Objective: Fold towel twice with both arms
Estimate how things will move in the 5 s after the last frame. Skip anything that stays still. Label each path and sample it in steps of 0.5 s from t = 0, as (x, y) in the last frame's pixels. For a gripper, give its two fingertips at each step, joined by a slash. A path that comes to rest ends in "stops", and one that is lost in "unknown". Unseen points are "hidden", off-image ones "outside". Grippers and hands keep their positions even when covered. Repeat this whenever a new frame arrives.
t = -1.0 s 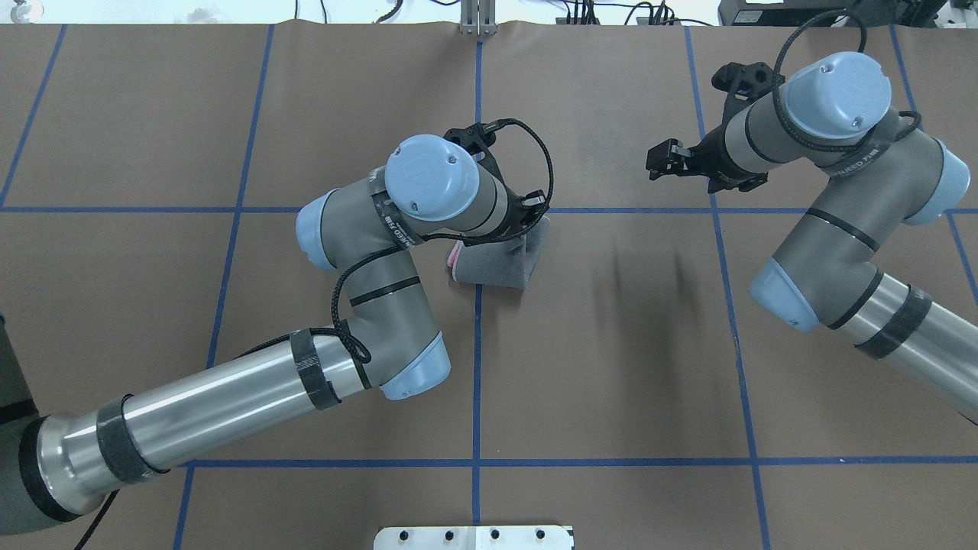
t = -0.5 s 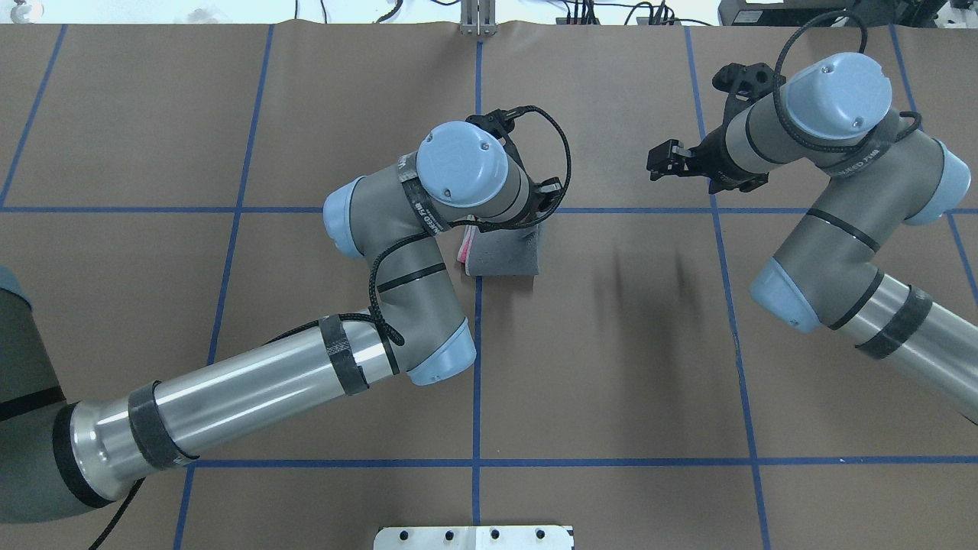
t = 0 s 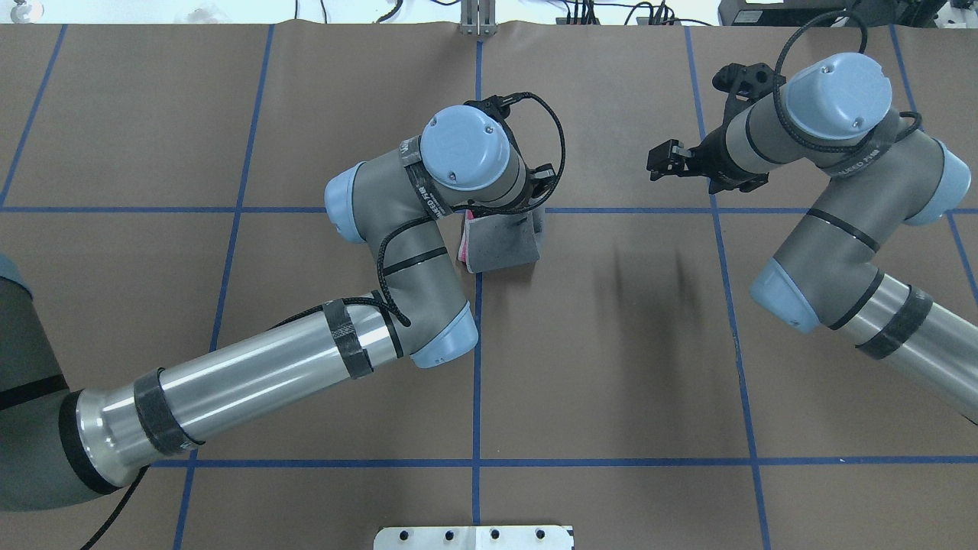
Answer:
robot's left gripper: (530, 203)/(530, 203) (526, 193)/(526, 193) (529, 194)/(532, 193) (520, 191)/(557, 174) (511, 192)/(565, 171) (437, 174)/(498, 169) (264, 151)/(326, 162) (60, 143)/(118, 165) outside outside outside
robot's right gripper: (656, 176)/(709, 188) (656, 176)/(710, 188) (656, 176)/(710, 188) (656, 177)/(710, 188) (657, 179)/(711, 190) (701, 169)/(758, 170) (815, 141)/(876, 129) outside outside outside outside

